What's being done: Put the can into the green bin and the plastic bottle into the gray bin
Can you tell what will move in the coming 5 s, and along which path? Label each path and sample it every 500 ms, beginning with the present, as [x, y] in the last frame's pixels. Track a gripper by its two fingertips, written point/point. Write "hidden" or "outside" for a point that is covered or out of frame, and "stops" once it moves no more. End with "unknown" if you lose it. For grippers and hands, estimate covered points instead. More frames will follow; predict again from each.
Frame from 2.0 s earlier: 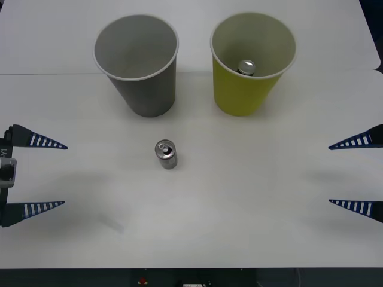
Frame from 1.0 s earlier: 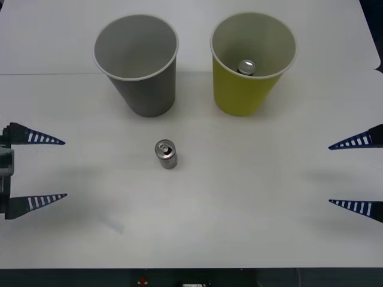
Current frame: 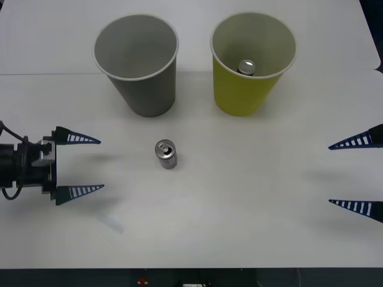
silver can with open pull tab: [166, 154] [166, 154] [166, 154] [166, 154] [166, 154] [166, 153] [161, 152] [145, 152] [133, 151] [148, 138] [183, 106]
robot's left gripper: [101, 185]/[98, 145] [130, 175]/[125, 138] [153, 169]/[146, 134] [173, 168]/[164, 133] [179, 166]/[172, 138] [176, 153]/[175, 150] [172, 151]/[172, 148] [155, 155]/[154, 152] [144, 150]/[142, 148] [159, 136]/[157, 134] [194, 105]/[192, 102]

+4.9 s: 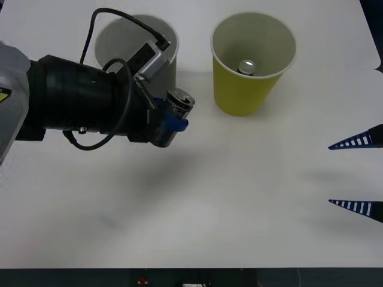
silver can with open pull tab: [172, 118] [214, 75] [239, 49] [262, 26] [257, 28] [254, 29] hidden hidden hidden hidden hidden
robot's left gripper: [183, 116]/[182, 114] [225, 75]/[223, 73] [254, 42]/[251, 39] [273, 19]/[271, 17] [267, 20]/[265, 18] [264, 24]/[259, 20] [271, 42]/[244, 11] [251, 41]/[228, 6] [209, 67]/[196, 26] [178, 105]/[167, 57] [150, 145]/[144, 95]

